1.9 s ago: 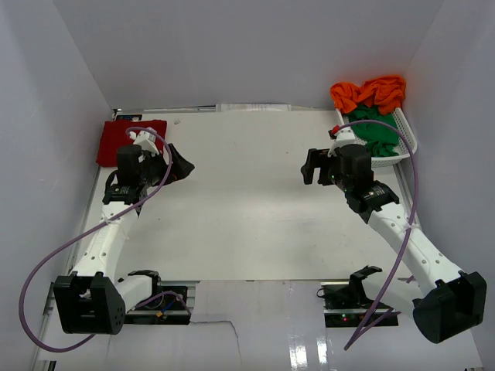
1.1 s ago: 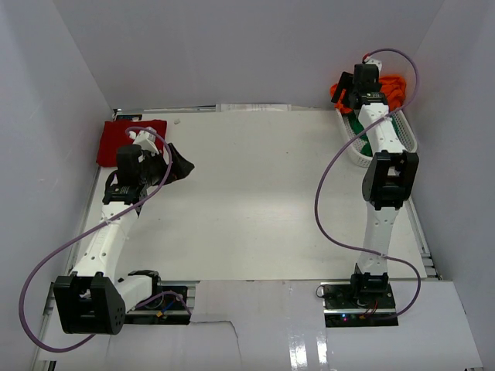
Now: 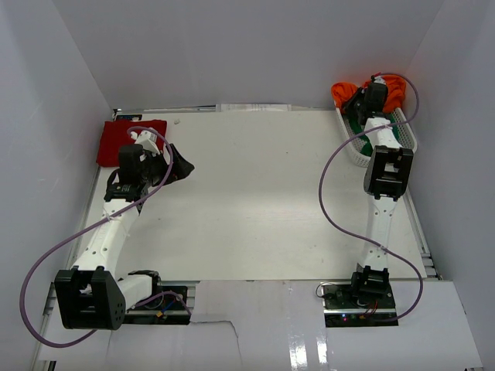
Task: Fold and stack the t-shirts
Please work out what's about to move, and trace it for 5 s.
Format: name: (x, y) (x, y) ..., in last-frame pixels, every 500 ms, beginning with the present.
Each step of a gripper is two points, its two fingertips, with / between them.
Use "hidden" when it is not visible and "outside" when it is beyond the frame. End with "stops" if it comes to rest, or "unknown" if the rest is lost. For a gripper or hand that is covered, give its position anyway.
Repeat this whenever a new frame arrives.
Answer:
orange t-shirt: (370, 94) (370, 94) (371, 94) (371, 94) (371, 94) (371, 94) (360, 92) (346, 89) (324, 131) (293, 173) (238, 186)
robot's left gripper: (173, 172)/(193, 166) (173, 172)/(193, 166) (172, 172)/(192, 166) (172, 173)/(192, 167) (172, 173)/(192, 167) (172, 173)/(192, 167) (173, 173)/(193, 167) (173, 173)/(193, 168) (168, 170)/(189, 165) (164, 173)/(186, 166) (157, 176)/(178, 166)
robot's right gripper: (343, 106)/(343, 106) (334, 101)/(350, 110) (331, 98)/(343, 106) (335, 103)/(340, 106) (331, 104)/(339, 110) (334, 104)/(340, 110) (338, 104)/(338, 105) (322, 77)/(322, 77) (290, 125)/(291, 125) (260, 146)/(260, 146) (266, 131)/(266, 131)

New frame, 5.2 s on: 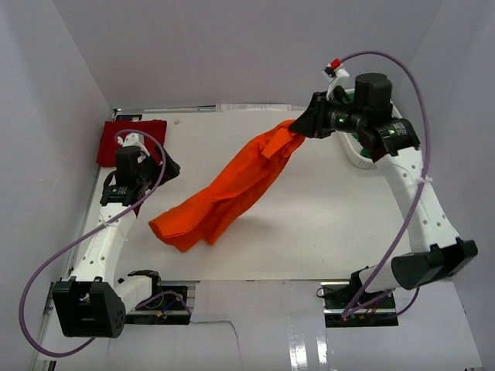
orange t-shirt: (230, 191) (235, 220) (235, 220) (235, 220) (235, 220) (235, 220) (235, 218) (229, 210) (244, 193) (256, 190) (244, 199)
robot's left gripper: (157, 176)/(178, 166) (158, 178)/(179, 168) (159, 179)/(180, 169) (159, 180)/(180, 170) (159, 180)/(180, 170) (159, 180)/(180, 170) (159, 180)/(180, 170) (158, 182)/(179, 171) (165, 180)/(185, 170) (181, 180)/(201, 173) (149, 176)/(170, 161)
robot's right gripper: (288, 127)/(292, 127) (267, 187)/(287, 182) (255, 245)/(272, 233) (234, 252)/(249, 236) (228, 248)/(234, 239) (227, 252)/(233, 244) (222, 250)/(222, 250) (205, 158)/(205, 158) (282, 114)/(282, 114) (280, 123)/(280, 123) (207, 201)/(207, 201)

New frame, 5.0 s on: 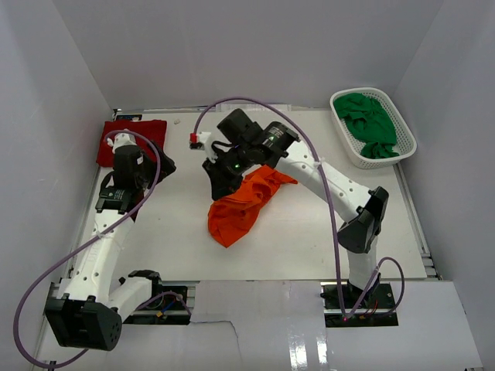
orange t-shirt: (244, 202) (244, 167) (321, 137) (336, 131) (336, 131) (338, 130) (337, 133) (326, 139) (295, 150) (261, 170) (259, 195)
robot's left gripper: (151, 175)/(172, 161) (160, 177)/(181, 165) (208, 172)/(230, 174) (264, 176)/(281, 186) (308, 149)/(318, 162) (318, 149)/(326, 162) (329, 162)/(333, 169) (318, 171)/(318, 171) (253, 139)/(253, 139) (187, 173)/(187, 173) (185, 207)/(206, 203)
robot's right gripper: (213, 197)/(213, 197) (305, 77)/(305, 77) (363, 62)/(363, 62) (346, 82)/(346, 82) (355, 77)/(355, 77) (361, 76)/(361, 76) (357, 82)/(357, 82) (357, 82)/(357, 82) (358, 100)/(358, 100) (357, 143)/(357, 143) (361, 180)/(361, 180)

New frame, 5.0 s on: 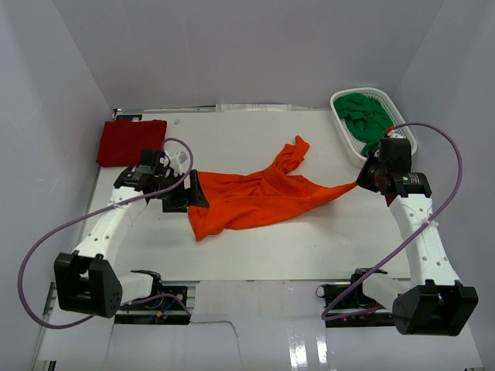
orange t-shirt: (259, 195) (259, 195) (259, 195) (259, 195) (260, 189) (251, 159) (251, 186) (272, 233) (272, 148) (269, 118) (271, 176)
robot's left gripper: (188, 209)/(208, 205) (193, 216)/(211, 211) (199, 209)/(211, 205) (204, 207)/(206, 206) (202, 190)/(202, 190) (165, 133)/(165, 133) (144, 144)/(144, 144) (134, 128)/(134, 128) (184, 103)/(184, 103) (201, 107)/(201, 107) (211, 208)/(211, 208)
robot's right gripper: (360, 180)/(360, 180) (362, 180)/(362, 180) (359, 180)/(359, 180) (357, 180)/(357, 180) (348, 173)/(348, 173) (347, 122)/(347, 122) (366, 165)/(366, 165) (402, 146)/(402, 146) (334, 50)/(334, 50) (329, 116)/(329, 116) (321, 216)/(321, 216)

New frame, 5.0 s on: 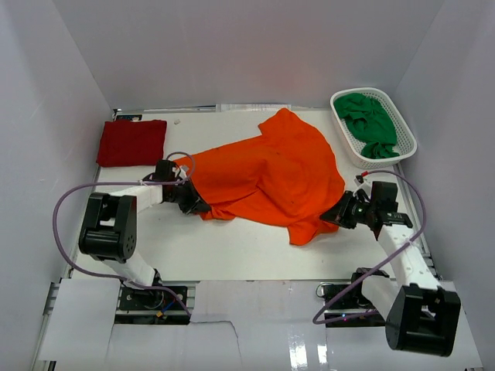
orange t-shirt: (271, 176) (269, 182) (264, 183) (261, 182) (260, 180) (258, 179) (257, 178) (256, 177) stops
robot's left gripper: (211, 208)/(211, 208) (202, 211)/(202, 211) (201, 235)/(201, 235) (199, 239)/(199, 239) (197, 242)/(199, 241) (197, 241)/(197, 241) (193, 238)/(193, 238) (190, 229)/(190, 229) (185, 217)/(185, 217) (180, 215)/(180, 215) (178, 208)/(178, 208)
robot's right gripper: (321, 216)/(321, 216) (331, 226)/(331, 226) (337, 196)/(337, 196) (337, 173)/(337, 173) (330, 156)/(330, 156) (329, 148)/(329, 148) (329, 141)/(329, 141) (327, 137)/(327, 137) (315, 133)/(315, 133) (310, 135)/(310, 135) (306, 127)/(306, 127)

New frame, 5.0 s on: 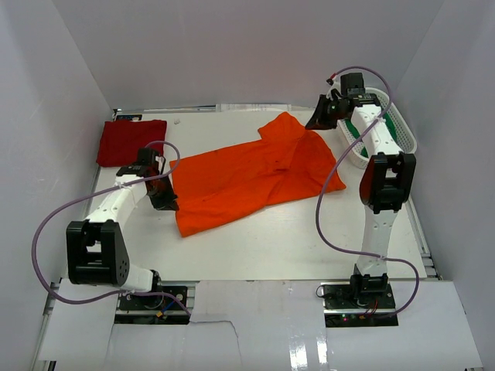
robot's left gripper: (178, 208)/(178, 208) (169, 209)/(181, 203) (178, 204)/(190, 198) (205, 217)/(215, 212) (203, 219)/(214, 214) (192, 217)/(204, 214) (182, 216)/(194, 213) (176, 213)/(188, 211) stops
robot's right gripper: (306, 128)/(306, 128) (299, 135)/(313, 139) (320, 169)/(336, 171) (329, 182)/(339, 183) (340, 190)/(340, 190) (342, 195)/(356, 196) (311, 167)/(324, 167) (280, 182)/(288, 185) (271, 183)/(279, 187) (272, 188)/(281, 192) (276, 191)/(277, 191)

